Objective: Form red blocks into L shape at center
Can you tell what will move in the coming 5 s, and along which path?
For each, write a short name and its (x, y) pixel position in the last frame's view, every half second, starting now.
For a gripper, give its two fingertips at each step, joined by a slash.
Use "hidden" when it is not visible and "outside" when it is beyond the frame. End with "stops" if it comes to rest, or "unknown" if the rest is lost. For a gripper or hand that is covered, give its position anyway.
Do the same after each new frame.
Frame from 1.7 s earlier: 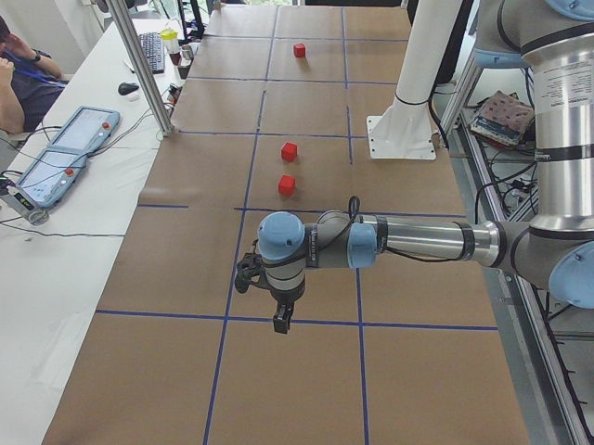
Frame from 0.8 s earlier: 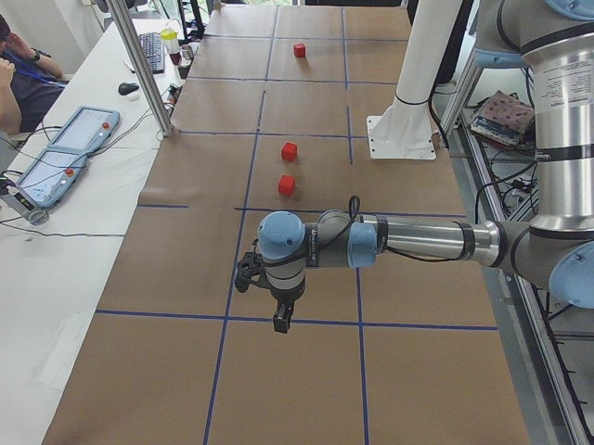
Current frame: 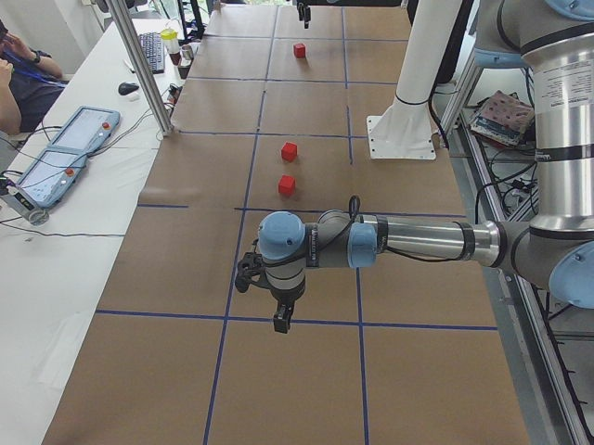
red cube: (299, 50) (299, 50) (299, 50) (299, 50) (298, 49) (297, 63) (296, 86) (296, 106) (301, 115) (305, 125) (307, 130)
robot's right gripper: (307, 39)/(302, 32) (304, 48)/(299, 41) (302, 54)/(297, 46) (303, 59)/(299, 51) (302, 58)/(299, 54) (296, 71)/(294, 66) (295, 104)/(296, 98) (299, 130)/(302, 123) (306, 136)/(308, 129) stops

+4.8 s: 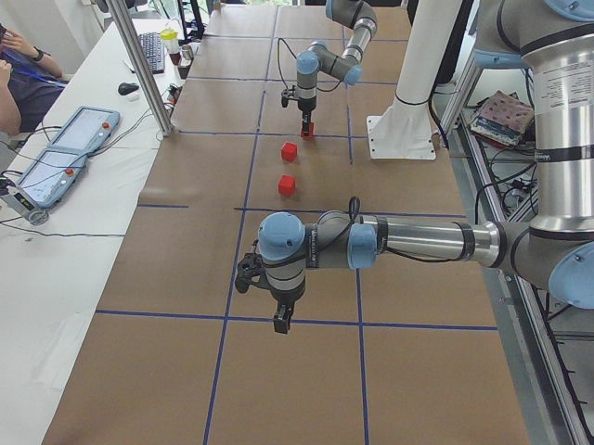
robot's left gripper: (286, 327)/(295, 293) (286, 327)/(295, 293) (286, 326)/(295, 293) (286, 327)/(295, 293) (286, 326)/(295, 293) (282, 319)/(292, 286) (260, 300)/(274, 269) (251, 271)/(266, 243) (250, 236)/(264, 212) (260, 188)/(272, 167) (275, 160)/(285, 142)
robot's right gripper: (307, 137)/(308, 129) (307, 137)/(308, 130) (307, 137)/(308, 130) (307, 138)/(308, 130) (303, 133)/(305, 120) (281, 99)/(284, 87) (271, 64)/(270, 53) (289, 32)/(285, 23) (317, 3)/outside outside outside

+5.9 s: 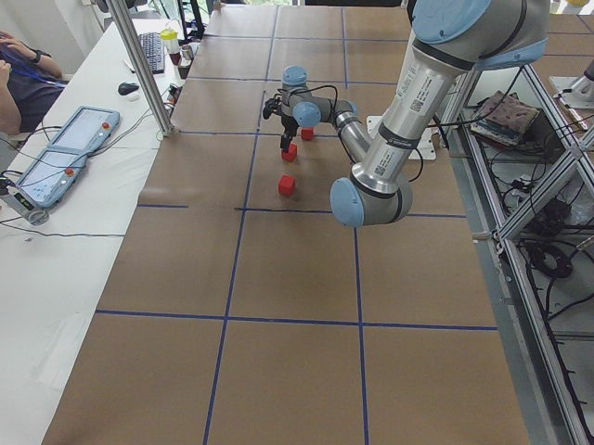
red cube: (289, 151) (289, 152) (289, 151) (288, 148) (288, 141) (288, 130) (292, 130) (295, 131) stops
robot's left gripper: (286, 153)/(293, 138) (284, 156)/(291, 142) (283, 160)/(290, 146) (286, 160)/(291, 150) (286, 148)/(289, 139) (288, 136)/(289, 128) (293, 136)/(294, 128) stops

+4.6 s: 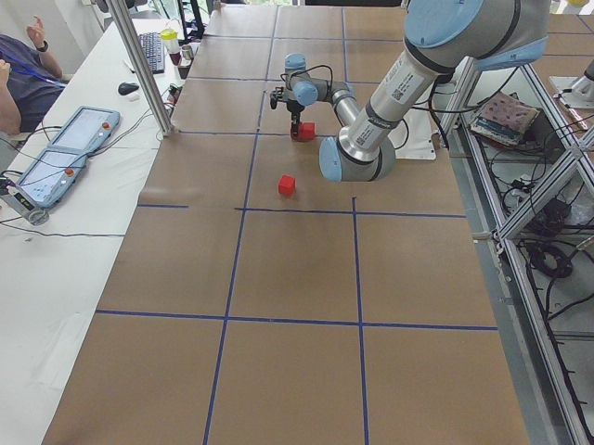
robot's left gripper: (296, 137)/(297, 129) (296, 137)/(297, 130) (296, 137)/(297, 130) (296, 137)/(297, 129) (296, 137)/(297, 129) (296, 138)/(297, 129) (295, 136)/(296, 125) (283, 132)/(286, 118) (270, 154)/(278, 140) (268, 177)/(278, 162) (271, 184)/(280, 169)

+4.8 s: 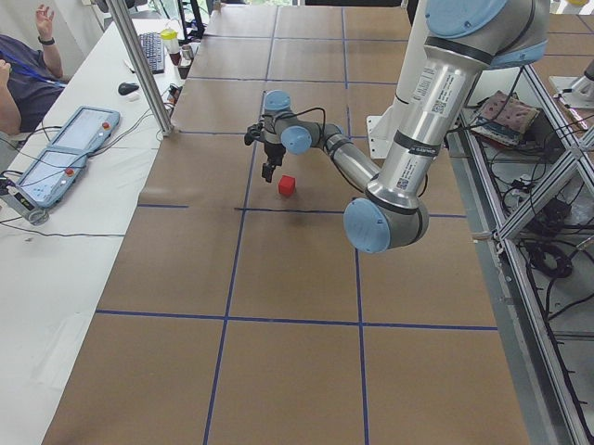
red cube: (287, 185) (287, 185) (287, 185) (287, 182) (286, 171) (286, 160) (287, 150) (290, 144) (294, 138) stops
robot's left gripper: (269, 183)/(279, 168) (275, 185)/(283, 169) (280, 187)/(287, 171) (285, 190)/(292, 175) (287, 188)/(291, 179) (289, 174)/(289, 165) (293, 154)/(283, 147) (297, 142)/(284, 140) (299, 139)/(287, 138) (305, 140)/(293, 139) (305, 140)/(292, 139)

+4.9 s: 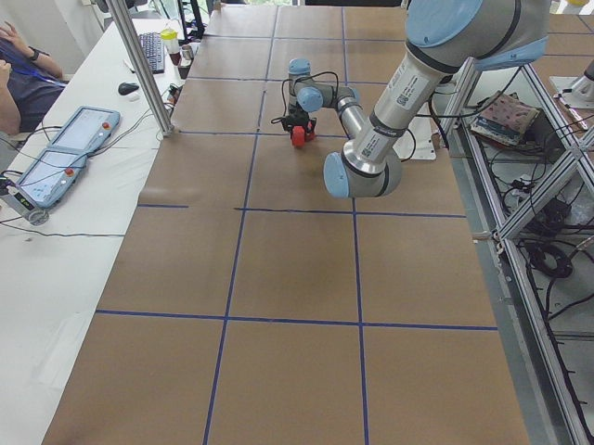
robot's left gripper: (305, 140)/(293, 139) (303, 141)/(291, 140) (302, 140)/(291, 139) (303, 141)/(291, 140) (303, 141)/(291, 140) (302, 142)/(290, 140) (302, 141)/(290, 139) (302, 140)/(290, 139) (306, 140)/(287, 138) (305, 135)/(285, 132) (304, 131)/(285, 125)

